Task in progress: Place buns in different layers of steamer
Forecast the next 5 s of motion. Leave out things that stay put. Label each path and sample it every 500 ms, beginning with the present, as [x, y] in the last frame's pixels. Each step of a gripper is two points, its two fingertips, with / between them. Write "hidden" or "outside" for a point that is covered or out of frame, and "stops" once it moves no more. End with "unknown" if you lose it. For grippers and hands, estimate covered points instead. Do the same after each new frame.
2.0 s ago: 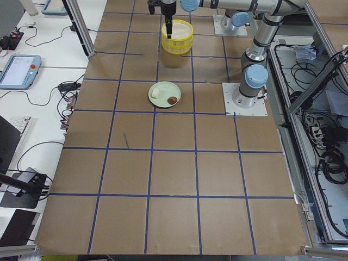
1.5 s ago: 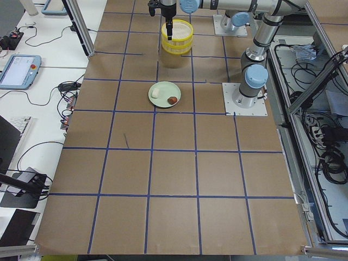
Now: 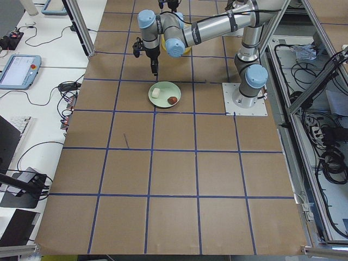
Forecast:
white bun: [156, 93] [156, 93] [156, 93] [156, 93] [156, 93] [156, 93] [156, 89] [166, 63] [174, 40] [176, 40] [177, 41]
yellow steamer layer: [177, 33] [177, 33] [177, 33] [176, 24] [174, 15] [174, 7] [175, 3] [176, 3] [177, 2] [177, 2] [176, 5]
robot's left gripper: [157, 75]/[157, 64] [154, 82]/[155, 71] [152, 83]/[153, 73] [151, 86]/[152, 75] [156, 92]/[156, 83] [158, 98]/[158, 89] [155, 93]/[155, 90] [159, 71]/[159, 69] [177, 39]/[177, 37] [182, 34]/[183, 29] [173, 41]/[174, 31]
robot's right gripper: [176, 27]/[176, 20] [176, 24]/[176, 23] [176, 23]/[176, 22] [176, 18]/[176, 17] [172, 5]/[172, 5] outside outside outside stops

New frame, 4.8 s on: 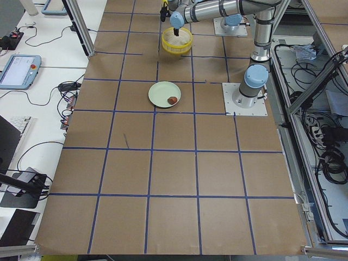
brown bun: [172, 100] [172, 100] [172, 100] [172, 100] [172, 100] [172, 99] [171, 96] [169, 93] [168, 84] [167, 68] [166, 51]
yellow steamer layer: [177, 2] [175, 9] [174, 16] [174, 21] [174, 26] [175, 29] [176, 30] [177, 31] stops
robot's left gripper: [178, 36]/[179, 27] [166, 53]/[166, 44] [160, 82]/[161, 72] [167, 99]/[170, 89] [172, 104]/[175, 95] [172, 102]/[173, 98] [170, 95]/[171, 94] [170, 93]/[170, 92] [169, 92]/[169, 91] [165, 87]/[166, 86] [166, 58]/[166, 56]
robot's right gripper: outside outside [175, 9]/[175, 8] [177, 17]/[177, 17] [177, 19]/[177, 18] [177, 20]/[178, 19] [179, 20]/[179, 19] [179, 21]/[179, 21] [178, 22]/[178, 21] [179, 23]/[179, 22] [175, 20]/[176, 15]

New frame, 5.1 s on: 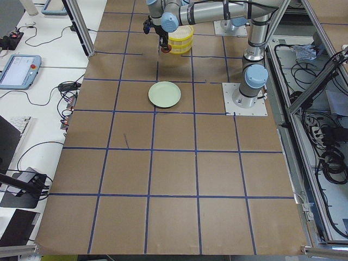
brown bun: [166, 48] [174, 29] [178, 30] [181, 33] stops
robot's left gripper: [167, 52]/[167, 50] [175, 30]/[176, 28] [178, 30]/[178, 26] [174, 33]/[174, 23] [166, 31]/[167, 21] [165, 43]/[167, 33] stops
robot's right gripper: [173, 18]/[174, 12] [169, 5]/outside outside outside stops

